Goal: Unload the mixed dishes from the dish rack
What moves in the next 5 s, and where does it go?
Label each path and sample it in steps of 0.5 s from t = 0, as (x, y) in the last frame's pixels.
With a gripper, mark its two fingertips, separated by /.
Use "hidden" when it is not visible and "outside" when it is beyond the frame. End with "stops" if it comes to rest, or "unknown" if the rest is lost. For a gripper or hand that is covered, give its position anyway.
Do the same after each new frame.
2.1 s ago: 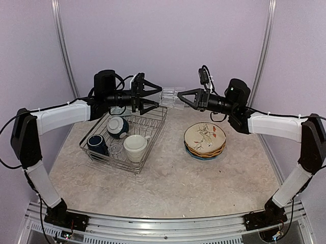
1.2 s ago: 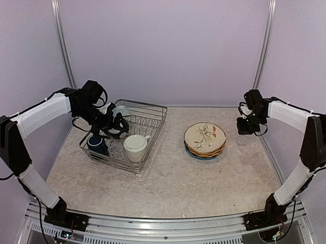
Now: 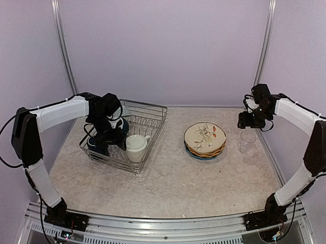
clear drinking glass: (117, 152) (115, 148) (111, 135) (129, 108) (153, 96) (171, 96) (201, 99) (241, 114) (248, 131) (249, 135) (249, 135)
robot's left gripper: (109, 149)/(125, 150) (110, 150)/(122, 151) (102, 131)/(116, 131) (119, 107)/(127, 100) (148, 101)/(151, 90) (157, 99)/(159, 89) (145, 106)/(154, 94) (137, 117)/(152, 111) (135, 125)/(150, 121) (143, 131)/(155, 130) (142, 134)/(149, 134)
robot's right gripper: (239, 126)/(251, 126) (242, 111)/(256, 111) (233, 104)/(247, 106) (190, 96)/(198, 102) (168, 91)/(170, 98) (170, 91)/(170, 92) (202, 92)/(202, 92) (243, 120)/(244, 120) (246, 128)/(246, 128) (241, 132)/(248, 131) (239, 127)/(252, 125)

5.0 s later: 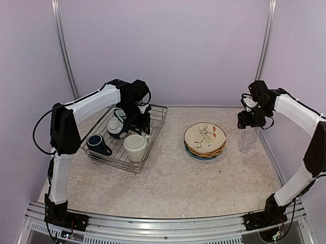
large cream ribbed mug: (136, 148) (135, 149) (130, 153) (128, 152) (125, 139) (125, 134) (127, 129) (130, 126) (136, 126) (156, 136) (187, 157)
robot's left gripper: (142, 134)/(149, 134) (142, 136)/(150, 138) (140, 149)/(144, 150) (139, 144)/(141, 145) (134, 122)/(137, 122) (130, 115)/(132, 115) (130, 109)/(132, 108) (134, 108)/(135, 107) (134, 109)/(137, 102) (110, 116)/(124, 107) (109, 119)/(127, 115)
robot's right gripper: (239, 127)/(252, 125) (239, 118)/(252, 117) (236, 113)/(249, 112) (215, 109)/(228, 110) (174, 112)/(183, 114) (146, 123)/(152, 127) (140, 124)/(141, 128) (136, 123)/(134, 126) (135, 122)/(134, 123) (155, 137)/(156, 137) (200, 173)/(201, 172)

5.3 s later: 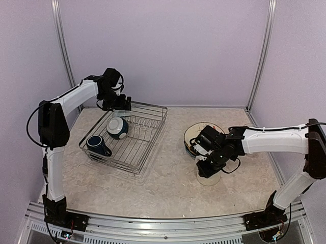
pale green bowl: (121, 112) (121, 112) (121, 112) (121, 112) (124, 108) (132, 105) (135, 106) (135, 107) (135, 108) (136, 107) (139, 95)
robot's left gripper: (113, 110)/(130, 109) (115, 107)/(128, 107) (118, 108)/(127, 108) (119, 108)/(126, 108) (119, 101)/(126, 100) (122, 98)/(128, 95) (121, 98)/(128, 93) (118, 103)/(129, 97) (124, 108)/(132, 105) (131, 109)/(132, 109) (133, 98)/(134, 97)
robot's right gripper: (200, 175)/(204, 172) (192, 165)/(206, 159) (188, 145)/(202, 140) (166, 124)/(181, 120) (154, 108)/(167, 104) (149, 110)/(159, 99) (148, 109)/(158, 97) (150, 110)/(162, 102) (154, 110)/(165, 103) (157, 110)/(169, 103) (163, 103)/(177, 97)

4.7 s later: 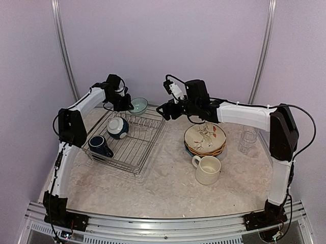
pale green bowl: (138, 106) (148, 110) (168, 144) (175, 165) (173, 169) stops
dark blue mug: (100, 147) (100, 147) (100, 147) (100, 147) (100, 147) (100, 147) (100, 147) (99, 147) (102, 144) (107, 132) (126, 112)
robot's left gripper: (132, 109)/(133, 109) (139, 91)/(140, 91) (161, 147)/(162, 148) (166, 164)/(170, 165) (155, 150)/(171, 153) (112, 140)/(132, 132) (102, 149)/(113, 142) (103, 153)/(111, 148) (105, 151)/(107, 149) (113, 144)/(115, 143) (125, 123)/(126, 122)
robot's right gripper: (158, 110)/(170, 103) (170, 100)/(185, 95) (202, 97)/(221, 95) (205, 100)/(224, 97) (201, 104)/(220, 101) (197, 106)/(215, 103) (196, 109)/(214, 106) (195, 109)/(213, 105) (194, 109)/(212, 105) (190, 110)/(207, 108) (164, 102)/(174, 107)

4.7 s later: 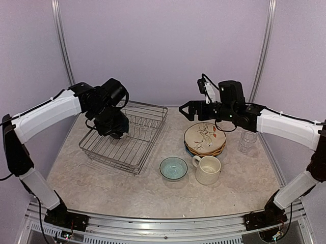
dark blue mug: (108, 124) (139, 104) (165, 99) (197, 109) (230, 141) (239, 163) (237, 168) stops
teal bowl with white base: (118, 128) (118, 128) (118, 128) (118, 128) (118, 128) (118, 128) (118, 128) (117, 130) (117, 134) (116, 138) (116, 145)
wire dish rack: (125, 136) (125, 136) (125, 136) (125, 136) (125, 136) (125, 136) (125, 136) (125, 137) (126, 139) (126, 141) (126, 143)
robot's left gripper: (116, 131)/(118, 130) (137, 117)/(138, 116) (165, 116)/(167, 115) (156, 116)/(165, 108) (124, 116)/(135, 107) (104, 122)/(120, 113) (101, 127)/(119, 121) (110, 115)/(128, 112) (119, 113)/(134, 111) (120, 121)/(133, 117) (119, 137)/(133, 132)
robot's right gripper: (180, 109)/(196, 108) (160, 94)/(165, 102) (167, 96)/(166, 98) (190, 99)/(190, 99) (227, 147)/(228, 147) (229, 167)/(231, 166) (225, 168)/(232, 167) (220, 154)/(237, 155) (218, 139)/(238, 140) (214, 130)/(233, 129) (200, 121)/(219, 120)

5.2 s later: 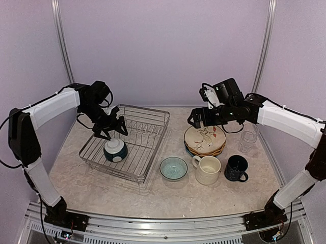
teal bowl with white base: (116, 150) (116, 150) (117, 151) (125, 158) (135, 163) (135, 165) (135, 166) (139, 168) (147, 170) stops
robot's left gripper: (111, 139)/(127, 135) (105, 142)/(124, 137) (105, 145)/(123, 140) (113, 151)/(130, 142) (128, 153)/(141, 142) (121, 160)/(138, 152) (124, 163)/(141, 155) (127, 167)/(141, 156) (136, 161)/(147, 148) (115, 158)/(131, 150) (98, 148)/(112, 138)
robot's right gripper: (188, 121)/(206, 119) (154, 119)/(172, 118) (155, 128)/(171, 130) (153, 132)/(163, 135) (151, 131)/(163, 134) (151, 131)/(163, 134) (151, 131)/(163, 134) (152, 131)/(164, 134) (152, 129)/(163, 132) (152, 131)/(170, 128) (143, 150)/(152, 140)

